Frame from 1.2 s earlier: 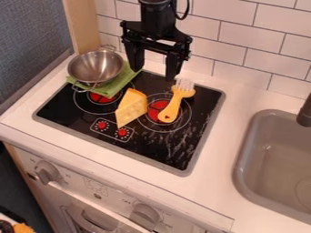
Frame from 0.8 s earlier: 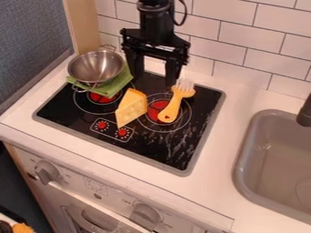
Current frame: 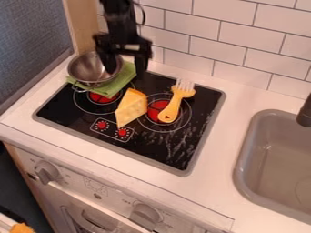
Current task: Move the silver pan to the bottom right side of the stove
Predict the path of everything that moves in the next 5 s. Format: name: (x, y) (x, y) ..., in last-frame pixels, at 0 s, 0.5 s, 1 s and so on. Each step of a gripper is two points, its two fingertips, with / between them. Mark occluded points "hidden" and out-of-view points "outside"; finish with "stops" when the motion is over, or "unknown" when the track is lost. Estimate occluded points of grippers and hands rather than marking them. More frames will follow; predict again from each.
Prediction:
silver pan: (96, 69) (100, 66) (95, 67) (110, 61) (150, 64) (179, 104) (184, 138) (178, 144) (175, 141) (164, 141) (154, 140)
black robot gripper: (111, 73)/(140, 78) (112, 78)/(132, 82) (114, 69)/(122, 71) (130, 56)/(135, 57) (173, 59)/(177, 60) (206, 106)/(211, 107) (211, 145)/(216, 148) (205, 154)/(211, 159) (199, 141)/(210, 148) (186, 125)/(208, 135) (173, 109)/(206, 122)

